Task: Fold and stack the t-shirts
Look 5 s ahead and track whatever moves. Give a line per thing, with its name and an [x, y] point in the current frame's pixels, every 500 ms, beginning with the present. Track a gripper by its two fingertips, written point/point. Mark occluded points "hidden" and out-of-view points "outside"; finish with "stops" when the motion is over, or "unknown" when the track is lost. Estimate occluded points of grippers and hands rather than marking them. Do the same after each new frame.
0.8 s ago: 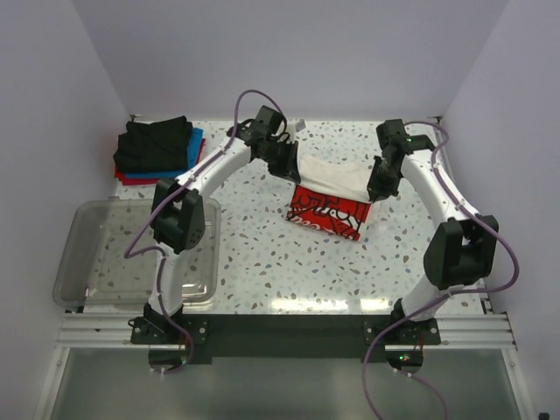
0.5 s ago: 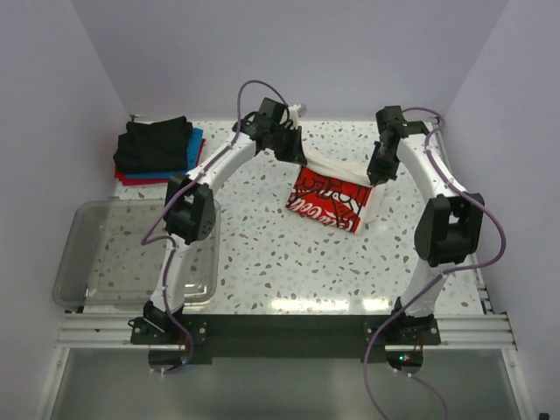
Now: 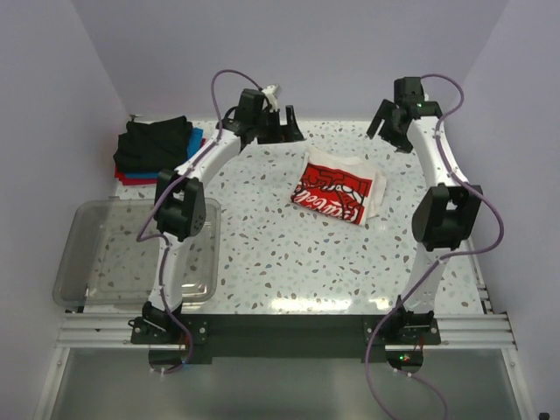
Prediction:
white t-shirt with red print: [337, 185] [337, 185] [337, 185] [337, 185] [334, 185] [326, 186] [327, 188] [328, 188] [315, 187] [292, 173] [255, 154]
robot's left gripper: [281, 140]/[304, 137] [279, 162]/[300, 159] [279, 163]/[300, 160] [280, 169]/[301, 165] [283, 177]/[304, 173] [299, 182]/[319, 179] [314, 187]/[333, 186] [319, 189]/[324, 189] [302, 187]/[308, 187] [277, 169]/[283, 169] [244, 142]/[251, 143]
robot's right gripper: [372, 137]/[396, 148] [362, 185]/[384, 195] [359, 192]/[380, 202] [359, 202]/[381, 209] [355, 202]/[376, 207] [344, 200]/[364, 203] [341, 200]/[361, 203] [339, 200]/[361, 204] [334, 203]/[358, 207] [334, 199]/[358, 205] [336, 196]/[359, 203]

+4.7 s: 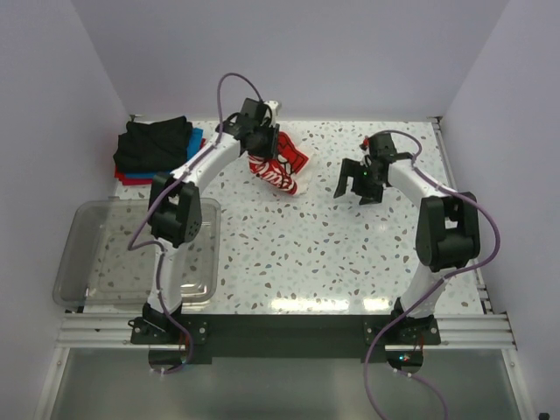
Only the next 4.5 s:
white t-shirt with red print: [280, 163] [234, 145] [187, 128] [172, 128] [168, 134] [162, 140] stops
robot's left gripper: [270, 154]/[276, 155] [227, 138]/[233, 139] [178, 125]/[185, 124] [157, 125]/[164, 124] [150, 136]/[157, 135] [143, 140]/[149, 139] [98, 138]/[127, 128] [136, 124]/[167, 117] [225, 151]/[255, 153] [225, 168]/[256, 169]
robot's right gripper: [336, 196]/[359, 203] [335, 196]/[358, 203] [334, 200]/[357, 207] [335, 198]/[358, 204] [336, 197]/[359, 204] [336, 200]/[360, 207] [337, 200]/[360, 206] [342, 192]/[367, 197] [346, 189]/[372, 193] [349, 186]/[375, 190]

